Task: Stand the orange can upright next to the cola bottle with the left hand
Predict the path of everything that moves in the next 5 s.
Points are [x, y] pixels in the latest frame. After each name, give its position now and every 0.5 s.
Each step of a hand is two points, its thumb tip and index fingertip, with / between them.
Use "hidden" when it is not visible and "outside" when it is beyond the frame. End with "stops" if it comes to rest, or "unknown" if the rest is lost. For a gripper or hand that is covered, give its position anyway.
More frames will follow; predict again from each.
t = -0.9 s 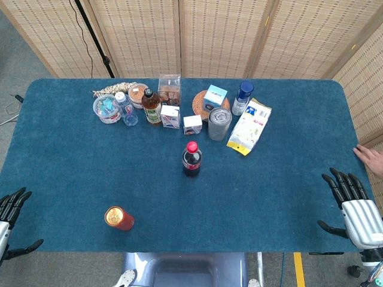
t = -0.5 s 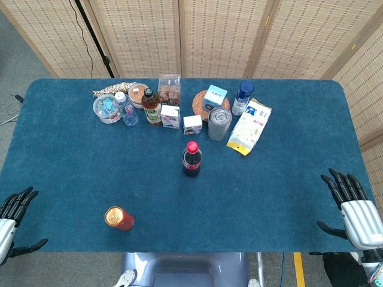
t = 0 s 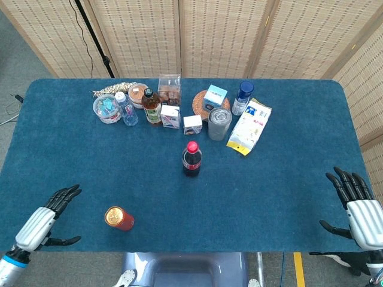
orange can: [119, 218] [119, 218] [119, 217] [118, 212] [117, 190] [133, 163] [153, 156] [165, 159] [168, 160] [166, 163] [156, 158]
left robot hand: [81, 237]/[81, 190] [113, 235]/[113, 190] [120, 230]/[120, 188] [125, 222]/[126, 201] [126, 201]/[127, 183] [142, 174]/[143, 157] [161, 167]/[158, 146] [172, 170]/[167, 147] [174, 170]/[169, 148] [173, 173]/[175, 148] [157, 166]/[156, 132]
right robot hand: [320, 221]/[326, 173] [324, 219]/[333, 170] [325, 218]/[334, 170] [324, 219]/[333, 170] [322, 221]/[329, 172] [321, 219]/[328, 171] [322, 217]/[329, 169] [322, 215]/[330, 167] [320, 216]/[328, 167] [319, 216]/[326, 168] [317, 218]/[324, 170]

